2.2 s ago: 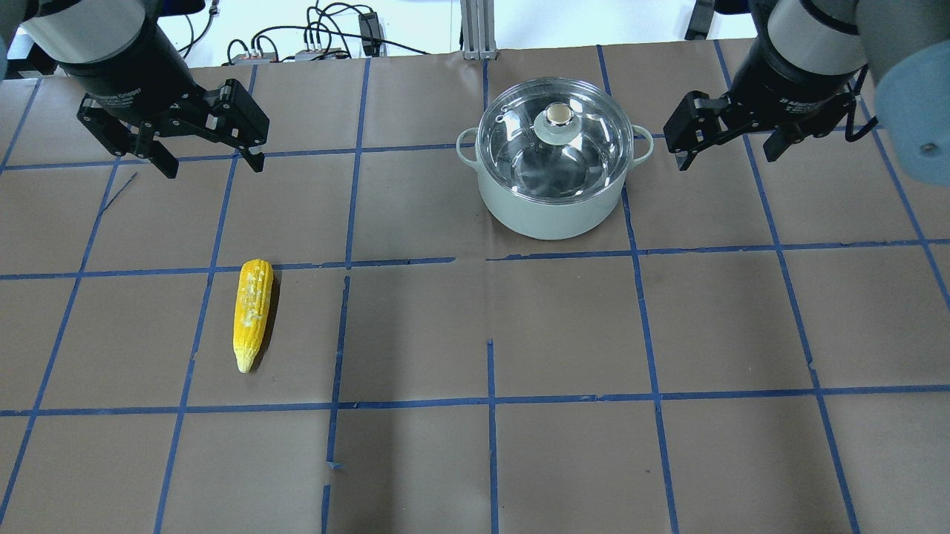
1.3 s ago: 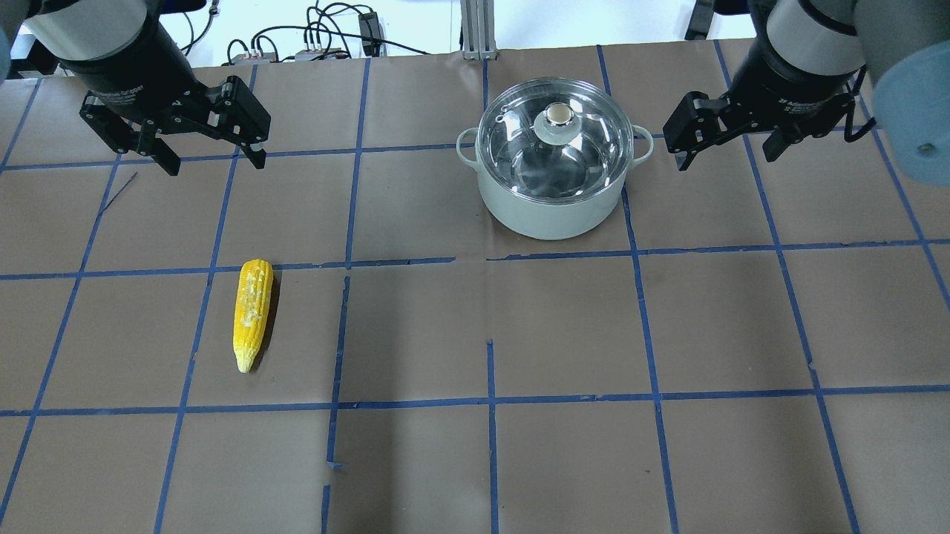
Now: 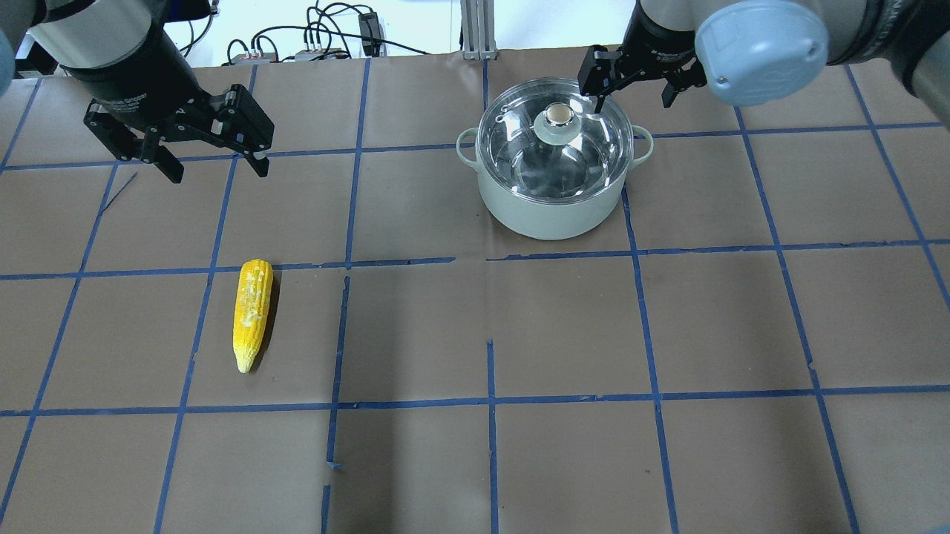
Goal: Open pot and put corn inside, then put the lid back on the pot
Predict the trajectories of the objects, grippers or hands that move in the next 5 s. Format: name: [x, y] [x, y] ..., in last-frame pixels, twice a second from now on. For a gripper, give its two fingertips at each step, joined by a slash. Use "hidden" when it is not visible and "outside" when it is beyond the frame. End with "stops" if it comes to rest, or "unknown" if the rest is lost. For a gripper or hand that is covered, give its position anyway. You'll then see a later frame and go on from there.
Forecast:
glass pot lid: [555, 139] [555, 139] [555, 139] [555, 139] [555, 139] [555, 139] [554, 139] [563, 136] [582, 135] [630, 145] [681, 160]
robot's left gripper: [183, 175]/[262, 170] [185, 175]/[264, 171] [186, 175]/[263, 170] [186, 175]/[263, 170] [186, 175]/[263, 170] [186, 175]/[263, 170] [186, 174]/[263, 169] [187, 174]/[264, 170] [200, 187]/[268, 187] [202, 241]/[259, 240] [225, 282]/[277, 280]
robot's right gripper: [597, 109]/[661, 105] [561, 119]/[619, 114] [550, 112]/[606, 108] [540, 110]/[595, 107] [534, 119]/[586, 116] [536, 126]/[575, 123] [541, 125]/[571, 123] [545, 119]/[576, 117] [565, 116]/[599, 113] [612, 117]/[651, 115] [665, 132]/[708, 131]

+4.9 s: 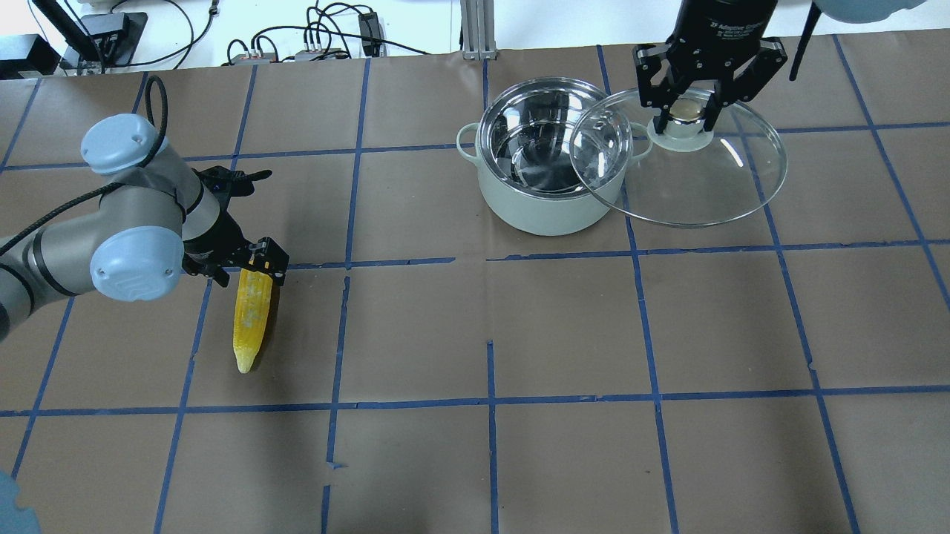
yellow corn cob: [252, 313] [252, 316] [254, 310] [329, 246] [405, 180] [478, 122] [522, 130] [536, 138] [534, 151] stops
glass pot lid: [678, 157] [690, 171] [695, 178] [698, 178] [701, 179] [703, 179] [702, 179] [701, 181] [694, 176] [664, 153] [626, 139]
robot's left gripper: [222, 275]/[275, 274] [231, 288]/[276, 286] [245, 283]/[268, 281] [287, 224]/[303, 222] [362, 142]/[379, 140] [469, 96]/[486, 93] [517, 103]/[534, 101] [518, 114]/[542, 112] [488, 102]/[542, 98] [419, 83]/[478, 79] [307, 120]/[373, 117]
robot's right gripper: [659, 129]/[701, 128] [673, 147]/[717, 145] [676, 154]/[719, 152] [686, 159]/[730, 158] [686, 157]/[730, 156] [685, 156]/[728, 155] [684, 157]/[728, 156] [684, 157]/[727, 156] [681, 155]/[725, 154] [656, 134]/[697, 133] [597, 106]/[633, 105]

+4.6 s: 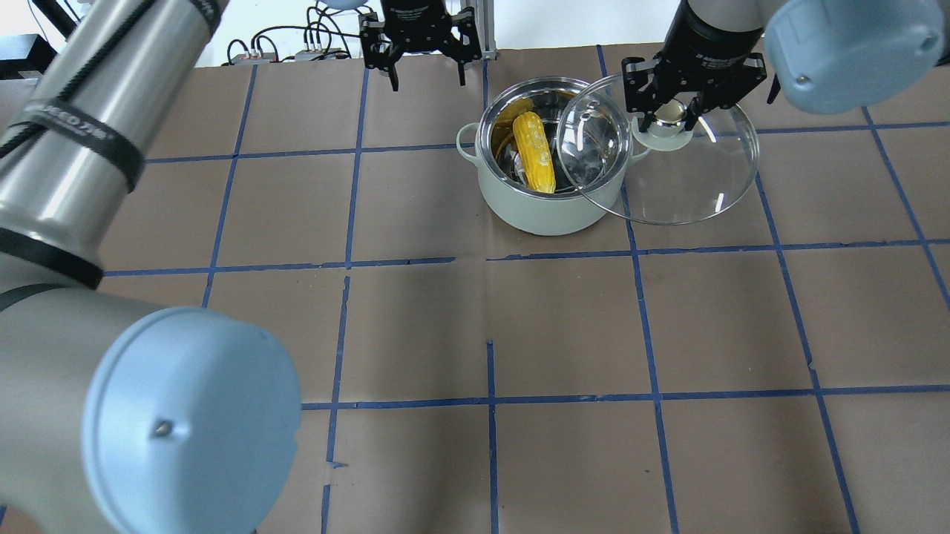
glass pot lid: [658, 148] [618, 136] [578, 124] [560, 121] [556, 122] [555, 122] stops
robot's left gripper: [399, 85]/[460, 81] [280, 131]/[347, 128] [208, 165]/[284, 161] [190, 158]/[268, 155] stops
robot's right gripper: [644, 127]/[684, 126] [588, 105]/[623, 103] [559, 101]/[591, 99] [549, 103]/[580, 101] [543, 103]/[573, 101] [543, 107]/[573, 105] [544, 108]/[574, 106] [544, 110]/[574, 108] stops

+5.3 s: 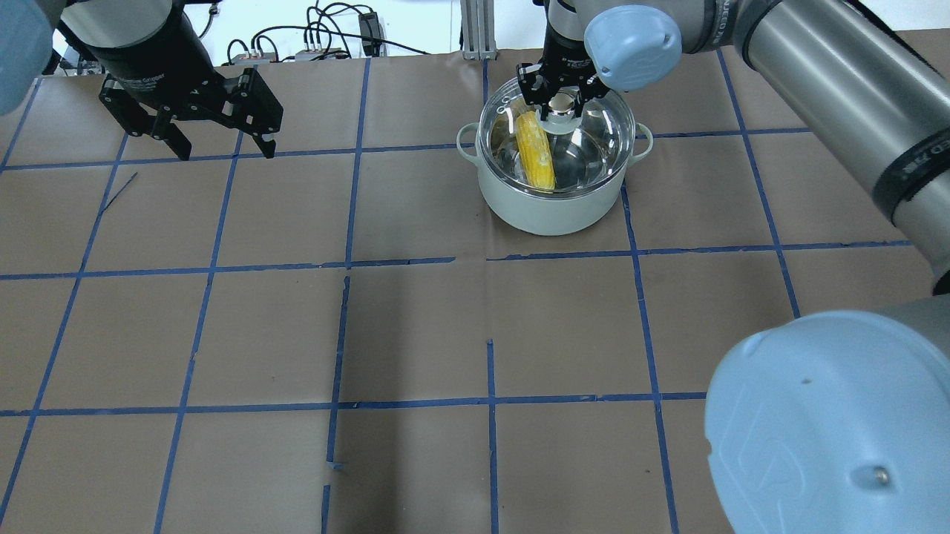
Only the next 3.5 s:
robot's right gripper: [545, 116]/[575, 114] [545, 118]/[576, 115] [536, 115]/[590, 108] [537, 106]/[594, 99] [595, 101]/[661, 96] [650, 153]/[724, 151] [655, 181]/[731, 179] [664, 190]/[743, 189]

